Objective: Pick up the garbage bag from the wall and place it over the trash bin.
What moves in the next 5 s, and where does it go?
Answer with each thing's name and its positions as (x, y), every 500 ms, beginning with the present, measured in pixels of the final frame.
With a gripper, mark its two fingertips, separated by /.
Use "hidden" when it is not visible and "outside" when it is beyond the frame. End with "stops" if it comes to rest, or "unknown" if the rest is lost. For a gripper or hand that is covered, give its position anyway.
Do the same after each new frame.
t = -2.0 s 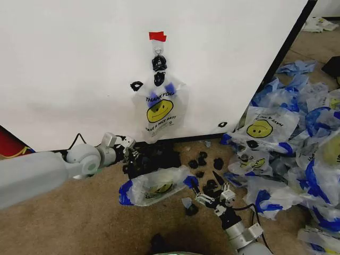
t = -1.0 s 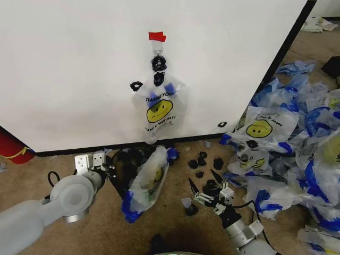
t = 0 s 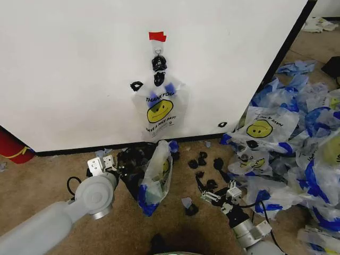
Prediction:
robot's left gripper: (122, 167)/(123, 167) (119, 170)/(120, 170) (121, 177)/(122, 177) (117, 172)/(127, 169) (104, 161)/(125, 158) (101, 157)/(121, 155) (103, 157)/(123, 155) (106, 157)/(125, 154) (107, 158)/(124, 155) (109, 160)/(123, 158) (108, 162)/(122, 160)
robot's right gripper: (218, 169)/(199, 177) (217, 169)/(198, 176) (216, 169)/(197, 177) (217, 168)/(197, 176) (210, 170)/(191, 173) (191, 176)/(172, 176) (185, 175)/(166, 175) (181, 175)/(162, 175) (181, 176)/(161, 177) (178, 176)/(160, 177) (175, 175)/(158, 176)

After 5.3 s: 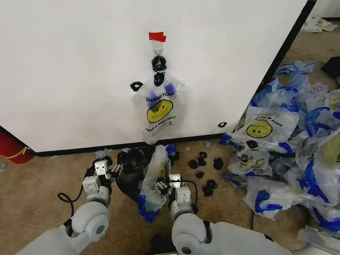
clear smiley bag with blue handles: (155, 182) (156, 182) (156, 182) (157, 182) (158, 182) (158, 182) (159, 182) (159, 182) (157, 178) (157, 176) (159, 172)
robot's left gripper: (108, 163)/(122, 161) (108, 163)/(122, 161) (108, 165)/(122, 163) (109, 167)/(122, 165) (110, 168)/(123, 166) (109, 170)/(122, 168) (109, 171)/(122, 169) (110, 172)/(122, 170) (112, 167)/(125, 166) (112, 159)/(125, 159) (106, 147)/(120, 147)
robot's right gripper: (175, 175)/(159, 177) (181, 174)/(161, 175) (180, 171)/(160, 171) (179, 175)/(159, 175) (179, 174)/(161, 173) (176, 174)/(161, 173) (174, 175)/(162, 174) (169, 175)/(165, 175) (166, 172)/(166, 172) (167, 169)/(167, 169) (170, 167)/(170, 167)

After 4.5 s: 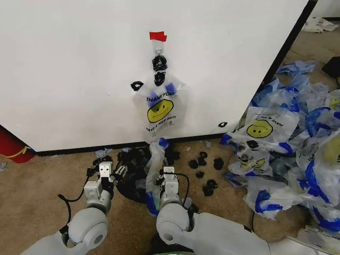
clear smiley bag with blue handles: (157, 176) (159, 172) (160, 168) (156, 161) (153, 158) (152, 157) (150, 157) (153, 156) (161, 156) (168, 155) (173, 154)
black mesh trash bin: (143, 173) (145, 171) (146, 169) (146, 168) (146, 166) (145, 166) (143, 166) (146, 164) (157, 161) (169, 159) (178, 157)
robot's left gripper: (112, 159)/(125, 159) (106, 147)/(120, 147) (142, 149)/(156, 151) (140, 150)/(154, 152) (141, 151)/(155, 152) (143, 150)/(157, 152) (146, 152)/(150, 152) (145, 150)/(145, 150) (142, 151)/(142, 151) (138, 153)/(139, 153) (135, 154)/(136, 154)
robot's right gripper: (167, 169)/(167, 169) (170, 167)/(170, 167) (171, 159)/(170, 159) (166, 152)/(166, 152) (165, 150)/(165, 150) (162, 149)/(162, 149) (160, 148)/(160, 148) (163, 147)/(163, 147) (177, 147)/(177, 147) (194, 144)/(194, 144) (204, 144)/(204, 144)

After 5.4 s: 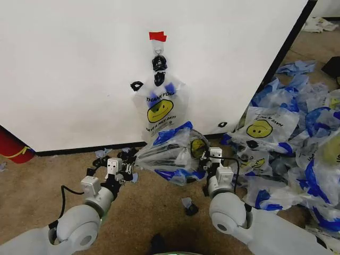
clear smiley bag with blue handles: (176, 154) (175, 153) (176, 153) (171, 155) (166, 159) (162, 163) (159, 167) (159, 169) (162, 169) (165, 168) (167, 166)
black mesh trash bin: (182, 156) (181, 156) (182, 156) (177, 157) (173, 159) (169, 161) (166, 164) (165, 165) (167, 163) (168, 161) (170, 159)
robot's left gripper: (135, 156)/(135, 156) (138, 152)/(144, 152) (129, 149)/(146, 151) (132, 135)/(153, 140) (134, 137)/(154, 144) (133, 139)/(152, 144) (137, 140)/(149, 143) (141, 141)/(141, 141) (134, 141)/(134, 141) (133, 146)/(133, 146) (136, 151)/(136, 151)
robot's right gripper: (207, 143)/(207, 143) (206, 144)/(206, 144) (207, 144)/(207, 144) (201, 143)/(201, 143) (193, 146)/(192, 146) (189, 148)/(189, 148) (189, 148)/(189, 148) (189, 150)/(189, 150) (190, 150)/(190, 150) (195, 145)/(195, 145) (195, 144)/(195, 144)

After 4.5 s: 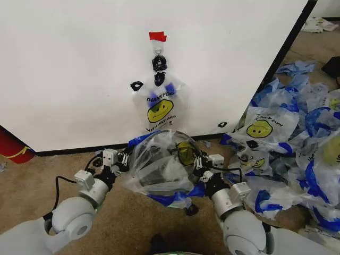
clear smiley bag with blue handles: (165, 168) (167, 166) (169, 163) (175, 154) (180, 146) (183, 139) (180, 139) (178, 140) (179, 139) (180, 138) (177, 146)
black mesh trash bin: (168, 161) (170, 159) (172, 157) (177, 150) (183, 144) (185, 138) (183, 137) (181, 138) (182, 137) (183, 135) (180, 143)
robot's left gripper: (133, 146)/(133, 146) (136, 151)/(136, 151) (133, 147)/(137, 147) (128, 143)/(142, 145) (126, 139)/(145, 140) (150, 168)/(168, 165) (155, 171)/(172, 167) (154, 168)/(170, 164) (160, 168)/(166, 166) (161, 169)/(161, 169) (160, 175)/(160, 175)
robot's right gripper: (195, 145)/(195, 145) (195, 144)/(195, 144) (199, 142)/(199, 142) (202, 143)/(202, 143) (209, 136)/(208, 136) (216, 122)/(216, 122) (210, 122)/(210, 122) (209, 124)/(209, 124) (210, 123)/(210, 123) (212, 124)/(212, 124) (211, 132)/(211, 132)

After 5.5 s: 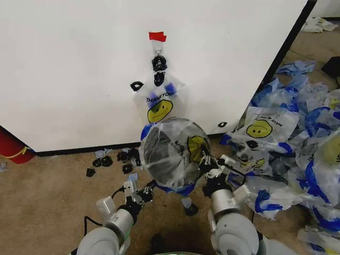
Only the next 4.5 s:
clear smiley bag with blue handles: (173, 156) (173, 156) (173, 156) (175, 155) (179, 154) (182, 153) (180, 152) (173, 156) (167, 162) (167, 165)
black mesh trash bin: (176, 152) (176, 153) (175, 155) (177, 154) (180, 153) (183, 153) (181, 152) (175, 155) (168, 161) (168, 164)
robot's left gripper: (156, 180)/(156, 180) (152, 184)/(152, 184) (152, 185)/(152, 185) (147, 183)/(152, 182) (129, 179)/(144, 177) (110, 149)/(127, 147) (150, 152)/(155, 152) (167, 162)/(167, 162) (169, 167)/(169, 167) (171, 167)/(171, 167)
robot's right gripper: (205, 145)/(205, 145) (203, 148)/(203, 148) (203, 148)/(203, 148) (205, 148)/(205, 148) (209, 145)/(209, 145) (210, 143)/(210, 143) (209, 140)/(209, 140) (198, 140)/(197, 140) (190, 144)/(190, 144) (189, 146)/(189, 146)

